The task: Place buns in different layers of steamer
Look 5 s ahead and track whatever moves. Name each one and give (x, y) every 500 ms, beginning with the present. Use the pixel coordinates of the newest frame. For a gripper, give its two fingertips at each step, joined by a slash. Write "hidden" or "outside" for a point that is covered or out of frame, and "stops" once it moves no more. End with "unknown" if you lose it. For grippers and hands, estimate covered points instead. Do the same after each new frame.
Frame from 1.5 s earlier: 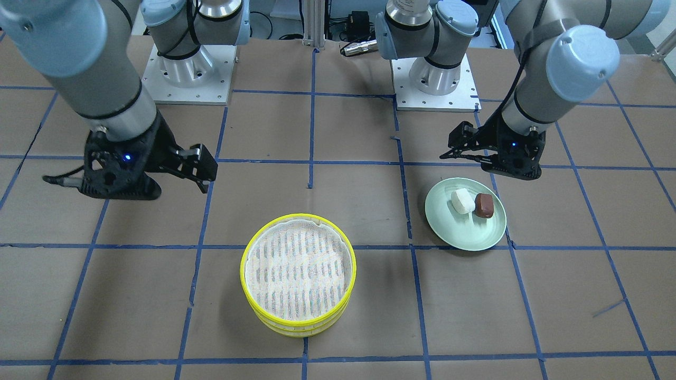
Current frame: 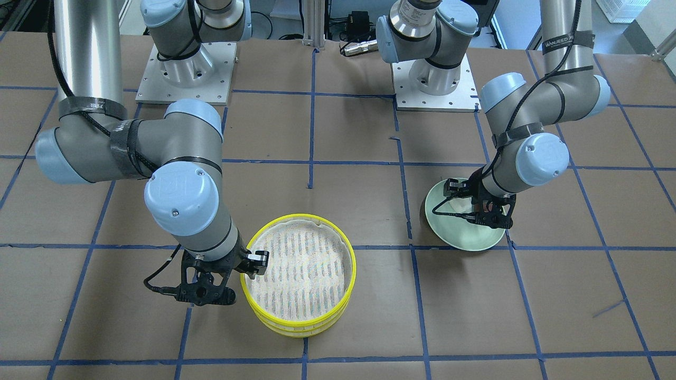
white bun: hidden hidden hidden (394, 223) (333, 253) (295, 273) (294, 273) (294, 273) hidden hidden hidden
yellow-rimmed steamer layer: (298, 271) (263, 269) (229, 266) (198, 264) (179, 262) (171, 263) (183, 267) (215, 272) (269, 277) (306, 280) (305, 280)
robot's left gripper: (469, 199)/(449, 196) (468, 211)/(465, 210) (458, 206)/(454, 206) (398, 217)/(396, 217) (331, 255)/(329, 256) (329, 258)/(304, 261) (400, 256)/(361, 249) (491, 218)/(454, 206) (512, 204)/(477, 194) (504, 206)/(474, 197) (486, 206)/(473, 202)
robot's right gripper: (251, 273)/(227, 271) (248, 269)/(243, 269) (221, 256)/(217, 255) (125, 262)/(120, 262) (107, 261)/(102, 261) (106, 261)/(101, 261) (121, 260)/(116, 260) (197, 263)/(192, 262) (249, 263)/(246, 262) stops

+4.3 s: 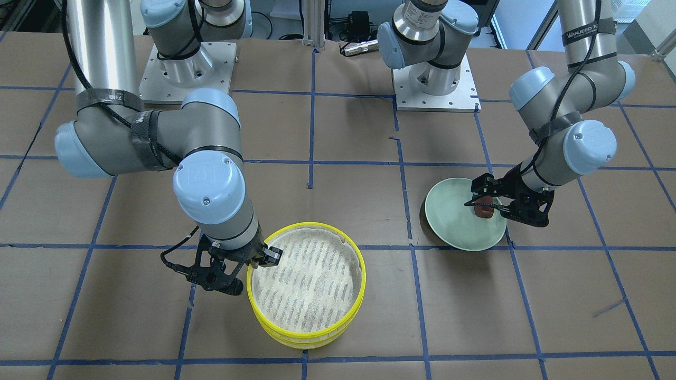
brown bun: (484, 205) (484, 207) (475, 206) (465, 206) (430, 206) (385, 206) (341, 212) (306, 222) (307, 224) (310, 241) (314, 258)
robot's left gripper: (508, 205)/(474, 196) (495, 206)/(472, 199) (486, 206)/(485, 206) (465, 202)/(465, 202) (441, 202)/(441, 202) (404, 202)/(403, 202) (328, 212)/(328, 212) (310, 218)/(310, 218) (313, 220)/(313, 220) (314, 239)/(314, 239) (326, 260)/(312, 259)
robot's right gripper: (255, 263)/(251, 261) (254, 262)/(250, 261) (253, 262)/(250, 261) (254, 262)/(250, 261) (250, 260)/(246, 258) (252, 259)/(248, 258) (254, 261)/(251, 259) (264, 259)/(257, 257) (257, 258)/(233, 253) (211, 212)/(176, 207) (191, 174)/(151, 171)

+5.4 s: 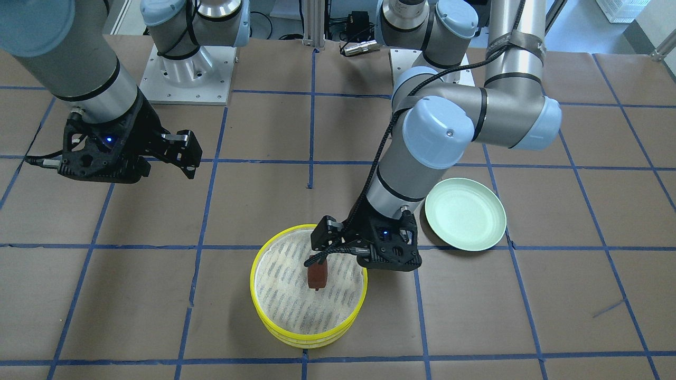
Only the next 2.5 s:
robot's left gripper: (361, 263)/(321, 260) (412, 251)/(367, 246) (455, 234)/(411, 229) (488, 159)/(439, 155) (492, 136)/(443, 132) (494, 136)/(444, 132)
robot's right gripper: (191, 174)/(150, 172) (191, 174)/(150, 171) (190, 173)/(149, 171) (191, 172)/(149, 170) (179, 172)/(137, 168) (179, 172)/(135, 168)

